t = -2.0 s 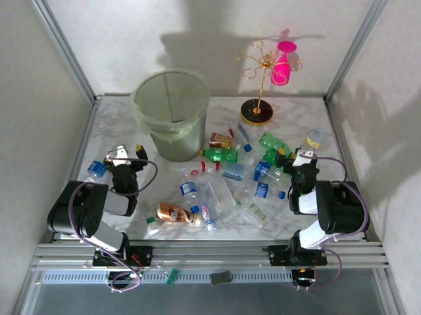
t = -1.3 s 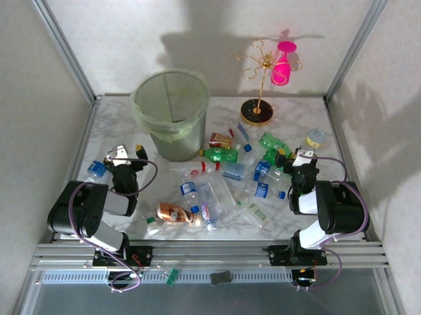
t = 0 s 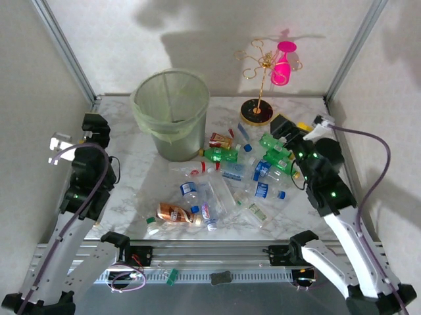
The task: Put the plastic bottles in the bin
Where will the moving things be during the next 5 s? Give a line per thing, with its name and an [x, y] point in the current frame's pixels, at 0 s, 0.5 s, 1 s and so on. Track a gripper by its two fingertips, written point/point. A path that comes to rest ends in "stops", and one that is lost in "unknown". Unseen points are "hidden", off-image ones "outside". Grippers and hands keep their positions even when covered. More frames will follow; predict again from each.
small clear bottle with light blue label: hidden hidden [95, 172] [96, 172] [99, 168] [110, 152] [114, 117] [137, 83] [178, 88] hidden hidden
robot's left gripper: [82, 140]/[89, 115] [96, 163]/[95, 139] [103, 171]/[99, 150] [103, 176]/[98, 158] [102, 176]/[100, 164] [106, 156]/[108, 143] [95, 130]/[103, 117] [159, 79]/[173, 77] [181, 94]/[194, 93] [175, 107]/[187, 105] [175, 111]/[189, 108]
robot's right gripper: [277, 115]/[297, 124] [256, 143]/[274, 154] [242, 148]/[261, 157] [232, 149]/[251, 157] [235, 137]/[253, 145] [242, 122]/[260, 127] [249, 128]/[267, 132] [251, 128]/[269, 132] [253, 131]/[272, 134] stops

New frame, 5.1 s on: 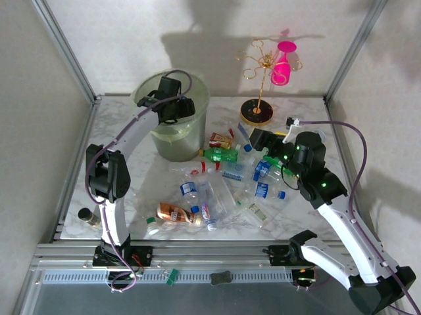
clear bottle with pale green label: [255, 211] [255, 211] [255, 211] [255, 211] [255, 211] [255, 211] [254, 211] [250, 212] [243, 205] [237, 185] [208, 144]
robot's left gripper: [176, 112]/[191, 109] [175, 112]/[192, 108] [168, 94]/[187, 91] [139, 128]/[157, 126] [140, 136]/[158, 133] [146, 134]/[164, 132] [148, 134]/[166, 133] [149, 135]/[166, 134] [146, 135]/[163, 133] [141, 132]/[159, 129] [116, 135]/[135, 129]
robot's right gripper: [254, 130]/[274, 134] [256, 130]/[277, 134] [256, 134]/[277, 138] [223, 160]/[239, 156] [233, 188]/[251, 184] [241, 203]/[262, 201] [241, 212]/[262, 208] [239, 214]/[256, 211] [240, 215]/[253, 212] [231, 194]/[244, 191] [197, 134]/[210, 130]

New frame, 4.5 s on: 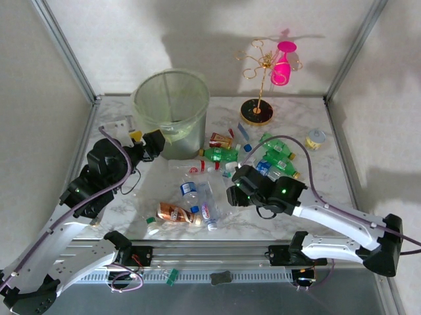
clear bottle with pale green label: [237, 185] [208, 144] [180, 102] [168, 95] [168, 105] hidden hidden hidden hidden hidden hidden
clear bottle with green neck band: [146, 211] [146, 211] [146, 211] [146, 211] [146, 211] [146, 211] [146, 211] [146, 211] [146, 211] [146, 208] [146, 203]
robot's left gripper: [141, 132]/[159, 129] [116, 135]/[135, 129] [113, 139]/[132, 133] [112, 143]/[130, 137] [114, 143]/[133, 136] [117, 140]/[137, 134] [128, 158]/[146, 147] [124, 189]/[145, 173] [128, 205]/[149, 191] [135, 207]/[150, 197] [134, 199]/[146, 191]
robot's right gripper: [231, 194]/[244, 191] [197, 136]/[210, 132] [167, 87]/[179, 84] [163, 107]/[174, 103] [163, 113]/[178, 108] [164, 100]/[181, 94] [197, 100]/[217, 95] [229, 135]/[250, 131] [240, 132]/[262, 129] stops

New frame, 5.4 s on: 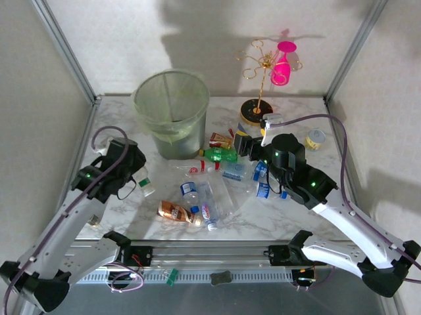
clear bottle with green neck band: [138, 170] [150, 127] [166, 97] [176, 95] [176, 110] hidden hidden hidden hidden hidden hidden
robot's left gripper: [124, 164]/[136, 154] [139, 120]/[152, 115] [156, 73]/[168, 66] [166, 87]/[176, 79] [176, 108]/[187, 101] [174, 110]/[191, 101] [157, 91]/[175, 80] [149, 113]/[167, 106] [141, 141]/[161, 136] [128, 146]/[149, 139] [127, 146]/[148, 138]
robot's right gripper: [239, 133]/[260, 130] [235, 132]/[256, 129] [235, 144]/[252, 145] [236, 145]/[252, 148] [235, 142]/[251, 145] [236, 138]/[252, 141] [239, 136]/[257, 138] [224, 159]/[240, 158] [208, 193]/[224, 187] [199, 206]/[214, 199] [200, 205]/[215, 199]

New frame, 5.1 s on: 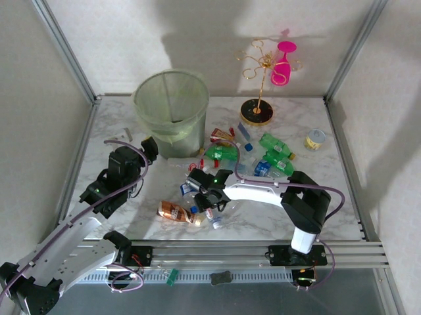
bluish bottle with white cap and red-white label: [209, 206] [212, 204] [212, 191] [206, 178] [203, 171] [199, 145] [194, 115] [184, 98] [175, 97] [172, 114] hidden
robot's left gripper: [127, 146]/[148, 138] [126, 146]/[147, 138] [143, 146]/[163, 141] [179, 147]/[193, 153] [201, 155]/[209, 164] [204, 153]/[209, 158] [192, 106]/[200, 108] [164, 74]/[173, 71] [170, 90]/[178, 85] [170, 112]/[181, 105] [167, 112]/[182, 102]
robot's right gripper: [203, 205]/[217, 199] [208, 204]/[218, 199] [206, 191]/[217, 187] [201, 175]/[211, 170] [197, 176]/[206, 169] [199, 174]/[209, 166] [206, 171]/[222, 160] [229, 156]/[249, 151] [234, 154]/[255, 151] stops

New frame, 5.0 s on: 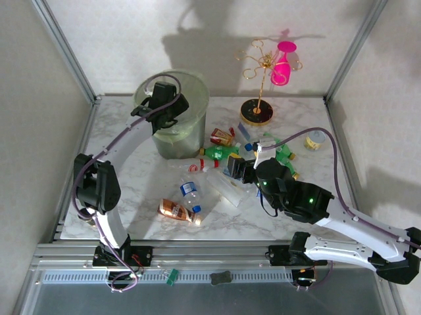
clear bottle with blue cap and blue label: [189, 192] [189, 192] [189, 192] [190, 192] [191, 191] [192, 191] [192, 188] [193, 181] [192, 164] [195, 132] [177, 99]
robot's left gripper: [167, 112]/[182, 102] [155, 91]/[171, 80] [164, 116]/[177, 112] [163, 150]/[176, 147] [170, 181]/[184, 174] [179, 187]/[195, 182] [185, 186]/[197, 182] [187, 179]/[198, 176] [189, 160]/[199, 159] [191, 123]/[202, 125] [169, 92]/[178, 89]
robot's right gripper: [233, 155]/[254, 152] [232, 156]/[253, 152] [219, 167]/[238, 162] [221, 170]/[239, 165] [226, 166]/[245, 162] [231, 165]/[251, 163] [236, 163]/[256, 161] [237, 164]/[257, 162] [235, 164]/[256, 162] stops

